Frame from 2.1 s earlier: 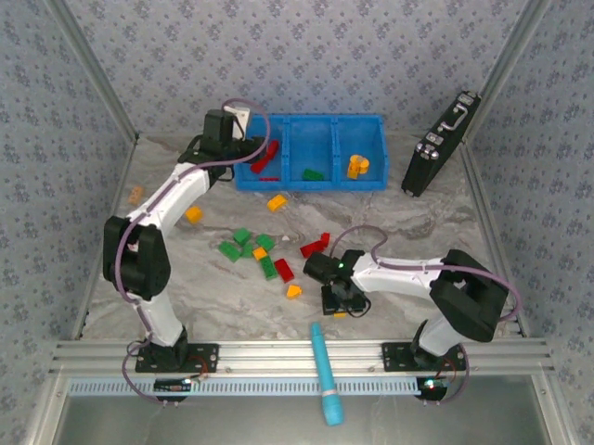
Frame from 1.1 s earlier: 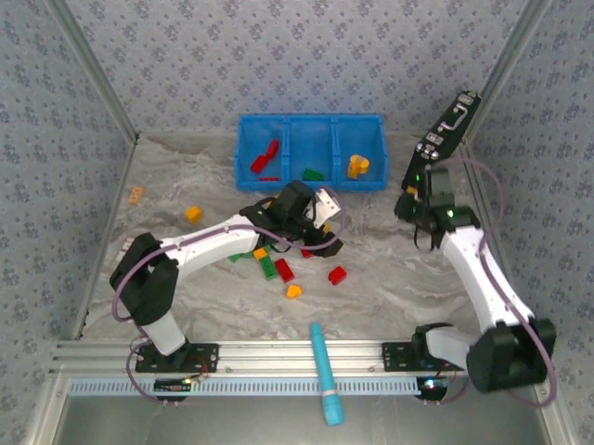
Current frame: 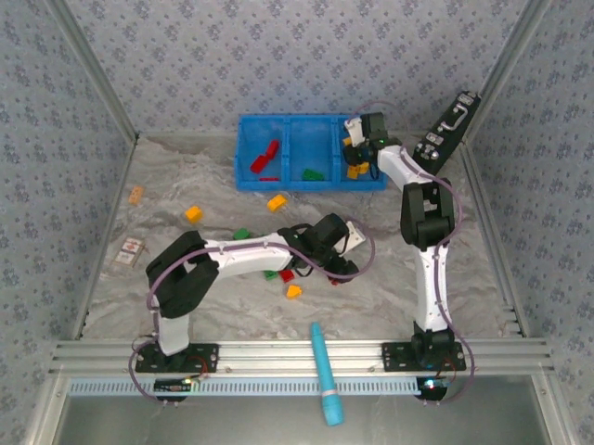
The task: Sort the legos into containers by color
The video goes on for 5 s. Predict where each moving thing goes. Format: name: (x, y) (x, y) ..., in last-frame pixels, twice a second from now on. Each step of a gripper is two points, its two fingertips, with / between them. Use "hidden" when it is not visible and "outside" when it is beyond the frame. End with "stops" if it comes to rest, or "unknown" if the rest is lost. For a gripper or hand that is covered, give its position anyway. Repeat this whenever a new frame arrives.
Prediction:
red square lego: (337, 275) hidden hidden hidden hidden hidden hidden hidden hidden hidden (265, 169)
robot's left gripper: (340, 255)/(353, 271) (336, 261)/(349, 277) (335, 270)/(344, 281) (339, 272)/(345, 279) (317, 224)/(324, 230) (273, 148)/(281, 152) (261, 156)/(269, 159) (254, 162)/(266, 165) (249, 163)/(268, 168) (296, 217)/(314, 224) (318, 235)/(335, 240)
robot's right gripper: (349, 154)/(356, 151) (348, 155)/(360, 150) (346, 156)/(362, 150) (349, 141)/(367, 134) (370, 143)/(390, 139) (349, 174)/(370, 169) (341, 205)/(363, 198) (342, 228)/(366, 221) (341, 225)/(368, 216) (357, 215)/(386, 210) (373, 208)/(403, 206)

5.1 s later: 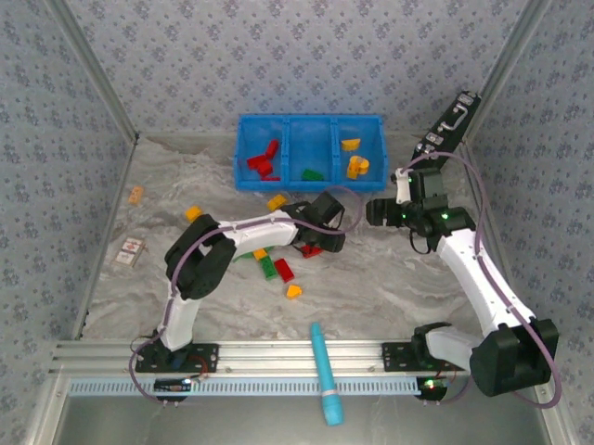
red rectangular lego: (312, 248) (311, 256) (310, 261) (310, 261) (310, 261) (310, 261) (310, 261) (310, 261) (310, 261) hidden hidden
robot's left gripper: (321, 237)/(337, 242) (322, 240)/(336, 244) (324, 238)/(332, 241) (307, 223)/(314, 225) (271, 160)/(278, 161) (260, 162)/(267, 163) (253, 158)/(268, 160) (280, 193)/(296, 198) (297, 246)/(314, 251) (302, 261)/(319, 265) (306, 261)/(316, 263)
robot's right gripper: (372, 209)/(402, 208) (373, 209)/(402, 207) (373, 208)/(402, 207) (373, 210)/(402, 209) (372, 210)/(401, 211) (362, 208)/(390, 209) (357, 208)/(384, 208) (356, 207)/(383, 207) (357, 208)/(385, 207) (362, 213)/(388, 212) (363, 212)/(390, 212)

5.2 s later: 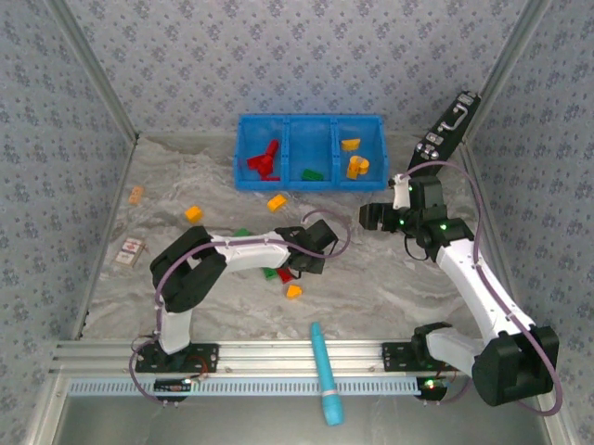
red rectangular lego: hidden (276, 148) hidden hidden (271, 162) stops
robot's left gripper: (306, 261)/(316, 263) (284, 194)/(293, 195) (266, 151)/(275, 151) (260, 146)/(276, 146) (189, 146)/(214, 146) (168, 224)/(195, 213) (181, 221)/(203, 206) (187, 219)/(205, 206) (190, 217)/(206, 207) (194, 216)/(205, 210) (216, 191)/(227, 186)
robot's right gripper: (364, 212)/(391, 212) (362, 214)/(389, 214) (361, 216)/(387, 216) (359, 218)/(385, 218) (356, 218)/(382, 219) (342, 214)/(367, 212) (342, 214)/(368, 212) (342, 216)/(368, 214) (342, 216)/(367, 213) (341, 214)/(366, 211) (354, 208)/(381, 207)

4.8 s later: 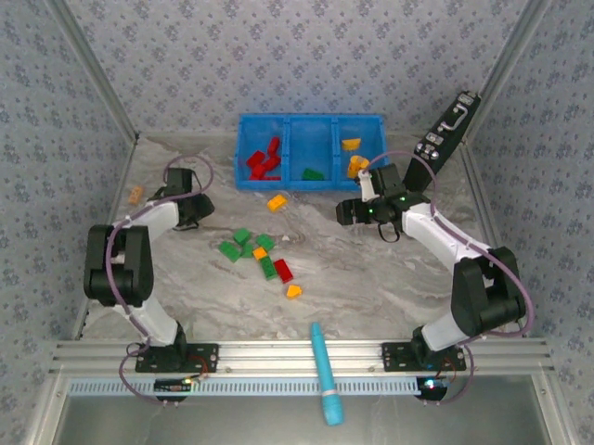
yellow square lego: hidden hidden hidden (355, 143) (354, 156) (361, 168) (367, 174) stops
yellow rectangular lego: (277, 202) (277, 202) (277, 202) (277, 202) (277, 202) (277, 202) (277, 202) (277, 202) (277, 202) (277, 202) (290, 206)
robot's left gripper: (197, 214)/(208, 208) (255, 159)/(266, 156) (336, 133)/(347, 132) (344, 139)/(354, 137) (341, 141)/(354, 138) (331, 139)/(345, 136) (235, 106)/(255, 105) (181, 147)/(203, 144) (171, 182)/(195, 181) (169, 187)/(195, 188) (169, 191)/(195, 192)
robot's right gripper: (341, 213)/(366, 210) (380, 192)/(409, 194) (375, 200)/(402, 203) (357, 212)/(384, 212) (342, 219)/(369, 216) (333, 218)/(359, 214) (285, 204)/(309, 207) (272, 204)/(295, 213) (268, 194)/(290, 204) (272, 199)/(292, 204) (287, 203)/(296, 204)

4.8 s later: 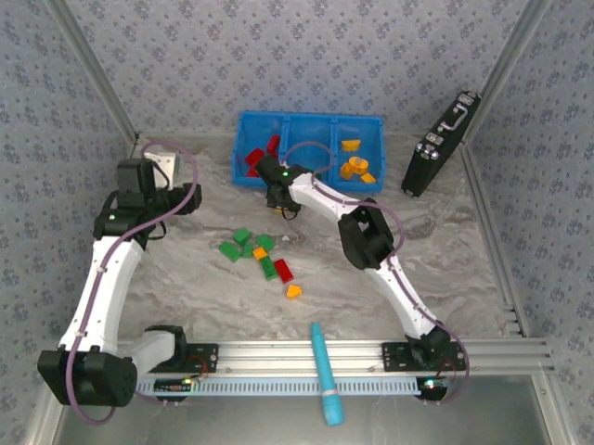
yellow rectangular lego: (279, 205) (305, 208) hidden hidden hidden hidden (355, 173) stops
green rectangular lego: (229, 250) (229, 250) (229, 250) (229, 250) (229, 250) (229, 250) (226, 255) (224, 261) (242, 197) hidden hidden
robot's left gripper: (168, 189)/(195, 189) (172, 193)/(197, 193) (186, 222)/(208, 217) (207, 260)/(225, 248) (211, 265)/(227, 251) (221, 256)/(238, 243) (222, 258)/(233, 251) (221, 261)/(230, 257) (238, 196)/(247, 193) (291, 159)/(299, 159) (311, 150)/(320, 150)
robot's right gripper: (280, 202)/(293, 204) (308, 207)/(316, 208) (323, 202)/(332, 200) (365, 164)/(374, 164) (357, 161)/(366, 161) (350, 160)/(363, 159) (352, 158)/(366, 157) (355, 151)/(372, 150) (357, 166)/(374, 165) (343, 216)/(361, 214) (319, 265)/(338, 259)

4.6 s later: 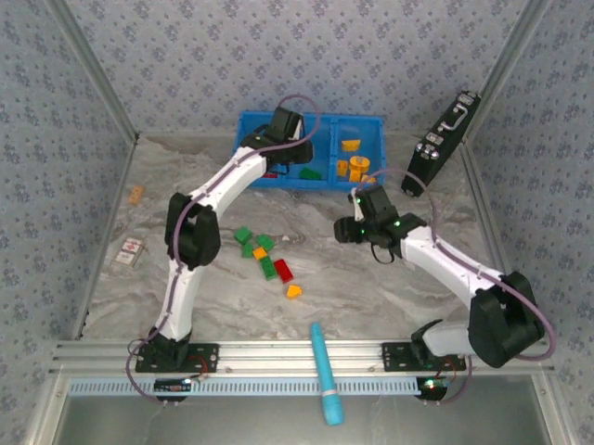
robot's left gripper: (298, 153)/(307, 153) (309, 155)/(321, 154) (305, 149)/(320, 150) (253, 116)/(277, 123) (204, 172)/(231, 174) (198, 208)/(224, 206) (210, 243)/(232, 237) (219, 259)/(240, 251) (244, 270)/(264, 261) (257, 268)/(277, 256) (254, 271)/(273, 259)
robot's right gripper: (339, 229)/(358, 227) (317, 269)/(336, 262) (303, 282)/(323, 273) (281, 293)/(302, 279) (289, 294)/(308, 280) (295, 290)/(305, 282) (321, 254)/(332, 248) (345, 166)/(356, 163) (348, 163)/(359, 160) (346, 157)/(364, 153) (345, 154)/(364, 151)

